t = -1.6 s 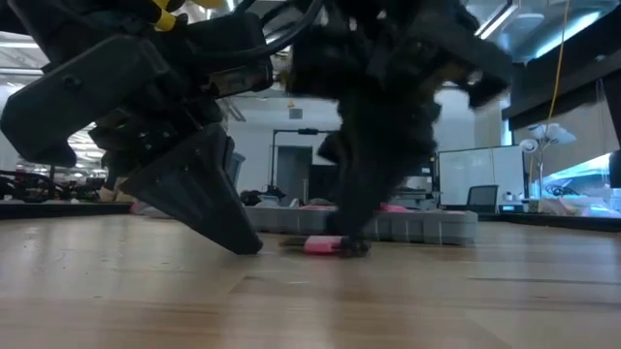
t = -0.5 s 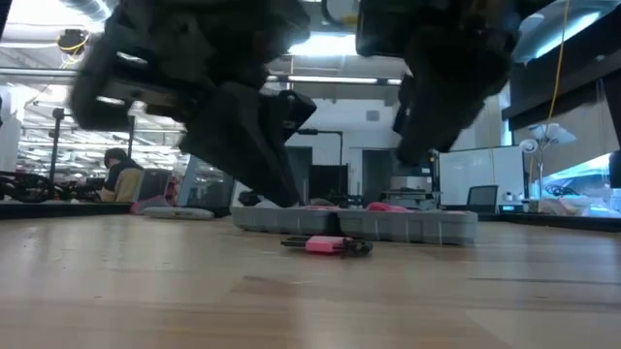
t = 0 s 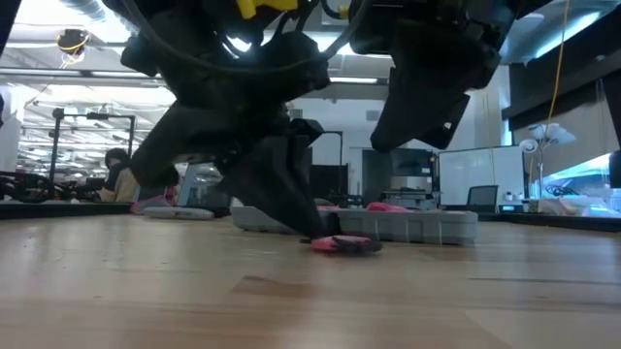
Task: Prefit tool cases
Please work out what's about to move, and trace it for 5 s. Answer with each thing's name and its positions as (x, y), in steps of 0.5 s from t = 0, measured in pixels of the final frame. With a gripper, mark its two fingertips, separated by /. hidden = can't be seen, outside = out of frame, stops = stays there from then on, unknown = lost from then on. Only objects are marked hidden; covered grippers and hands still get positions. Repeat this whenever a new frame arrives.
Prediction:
hex key set in pink holder: (341, 244) (340, 243) (326, 247) (282, 260) (280, 256) (289, 249) (289, 249) (282, 252) (279, 253) (284, 253) (288, 252)
robot's left gripper: (315, 231)/(315, 231) (330, 214)/(330, 214) (279, 264)/(279, 264) (209, 284)/(209, 284) (238, 231)/(238, 231) (266, 205)/(266, 205) (289, 242)/(289, 242) (215, 267)/(215, 267) (169, 218)/(169, 218) (246, 234)/(246, 234) (251, 223)/(251, 223)
robot's right gripper: (384, 150)/(384, 150) (385, 138)/(385, 138) (383, 154)/(383, 154) (379, 166)/(379, 166) (370, 87)/(370, 87) (325, 204)/(325, 204) (323, 240)/(323, 240) (338, 281)/(338, 281) (354, 270)/(354, 270) (380, 218)/(380, 218) (380, 213)/(380, 213)

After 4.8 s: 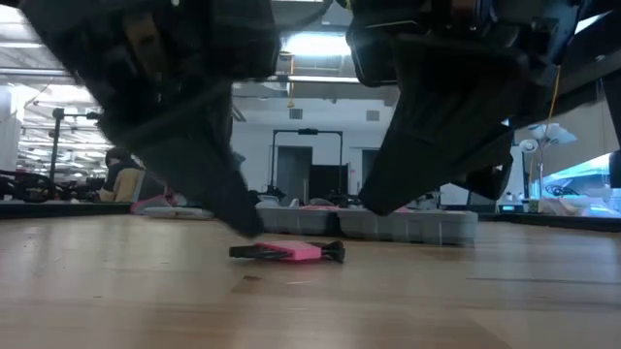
hex key set in pink holder: (287, 252) (289, 251) (292, 251) (296, 250) (301, 249) (300, 249) (296, 249) (294, 249) (297, 248) (294, 248) (290, 248)
robot's left gripper: (251, 231)/(251, 231) (261, 242)/(261, 242) (265, 259)/(265, 259) (274, 257)/(274, 257) (279, 253)/(279, 253) (278, 254)/(278, 254) (275, 256)/(275, 256) (273, 256)/(273, 256) (277, 254)/(277, 254) (276, 247)/(276, 247) (274, 144)/(274, 144)
robot's right gripper: (380, 213)/(380, 213) (376, 211)/(376, 211) (349, 175)/(349, 175) (341, 223)/(341, 223) (319, 171)/(319, 171) (372, 315)/(372, 315) (338, 191)/(338, 191) (355, 220)/(355, 220) (334, 235)/(334, 235) (345, 152)/(345, 152) (403, 85)/(403, 93)

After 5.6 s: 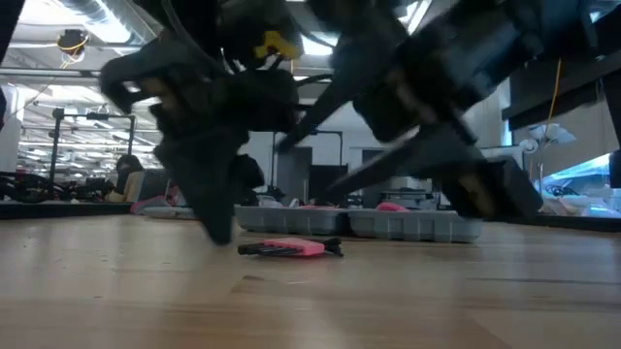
hex key set in pink holder: (290, 248) (290, 248) (290, 248) (298, 249) (301, 246) (301, 239) (297, 231) (290, 214) (283, 196) hidden hidden
robot's left gripper: (224, 235)/(224, 235) (213, 233)/(213, 233) (248, 251)/(248, 251) (236, 293)/(236, 293) (239, 298)/(239, 298) (236, 299)/(236, 299) (268, 212)/(268, 212) (285, 62)/(285, 62) (242, 46)/(242, 46) (239, 73)/(239, 73) (234, 78)/(234, 78)
robot's right gripper: (293, 156)/(326, 199) (336, 211)/(381, 251) (319, 236)/(358, 271) (309, 268)/(348, 301) (302, 259)/(337, 291) (307, 271)/(332, 293) (327, 263)/(328, 264) (274, 174)/(275, 174) (282, 183)/(282, 183) (286, 197)/(286, 198) (285, 197)/(285, 197)

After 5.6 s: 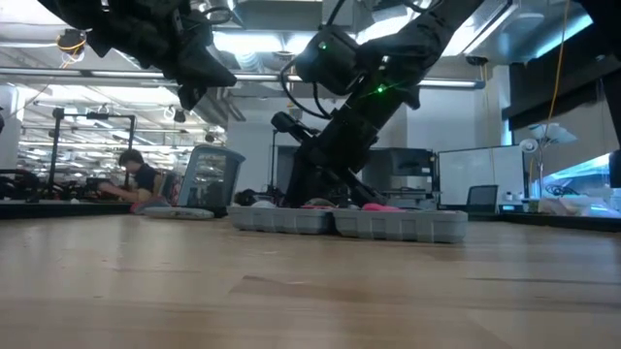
gray plastic tool case: (347, 223) (348, 223) (349, 223) (350, 223) (355, 223) (368, 223) (381, 224) (389, 224) (389, 224) (387, 225) (384, 227)
robot's left gripper: (234, 82)/(234, 82) (234, 83)/(234, 83) (234, 83)/(234, 83) (235, 86)/(235, 86) (227, 96)/(227, 96) (218, 145)/(218, 145) (236, 154)/(236, 154) (259, 199)/(259, 199) (253, 216)/(253, 216) (255, 235)/(255, 235) (233, 229)/(233, 229)
robot's right gripper: (292, 209)/(292, 210) (288, 209)/(290, 211) (276, 203)/(287, 214) (269, 202)/(281, 214) (291, 207)/(302, 216) (299, 196)/(300, 197) (342, 175)/(342, 175) (453, 198)/(453, 198) (427, 202)/(427, 202) (414, 224)/(414, 224) (365, 213)/(365, 213)

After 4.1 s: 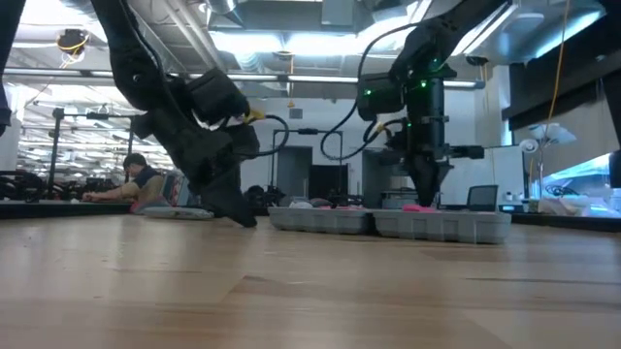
gray plastic tool case: (389, 224) (386, 226) (383, 227) (382, 228) (382, 228) (382, 228) (377, 227) (372, 227) (371, 227) (367, 227) (365, 227)
robot's left gripper: (251, 229)/(251, 229) (253, 234)/(253, 234) (220, 237)/(220, 237) (218, 193)/(218, 193) (247, 160)/(247, 160) (259, 211)/(259, 211) (256, 213)/(256, 213) (248, 216)/(248, 216) (245, 219)/(245, 219) stops
robot's right gripper: (428, 206)/(428, 206) (401, 224)/(401, 224) (347, 196)/(347, 196) (310, 168)/(310, 168) (311, 210)/(311, 210) (307, 207)/(307, 207) (302, 215)/(302, 215) (299, 220)/(299, 220) (273, 192)/(273, 192) (274, 215)/(274, 215) (275, 222)/(275, 222)

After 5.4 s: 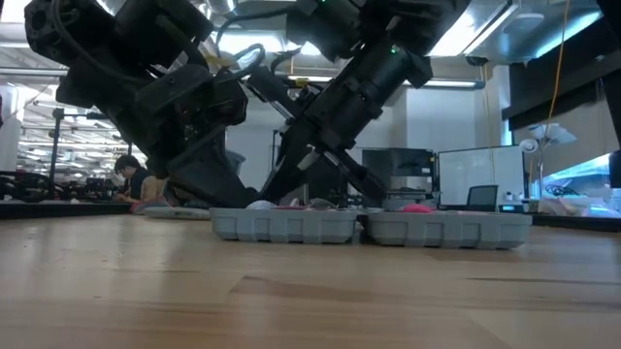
gray plastic tool case: (371, 227) (362, 227) (371, 227) (366, 227) (362, 227) (362, 227) (362, 227) (362, 227) (362, 227) (361, 227) (355, 227)
robot's left gripper: (247, 222)/(247, 222) (243, 226)/(243, 226) (247, 224)/(247, 224) (247, 223)/(247, 223) (238, 172)/(238, 172) (192, 108)/(192, 108) (164, 158)/(164, 158) (159, 171)/(159, 171) stops
robot's right gripper: (267, 203)/(267, 203) (266, 232)/(266, 232) (264, 189)/(264, 189) (277, 236)/(277, 236) (267, 186)/(267, 186) (281, 153)/(281, 153) (284, 192)/(284, 192) (264, 194)/(264, 194) (252, 205)/(252, 205) (260, 182)/(260, 182) (265, 205)/(265, 205)

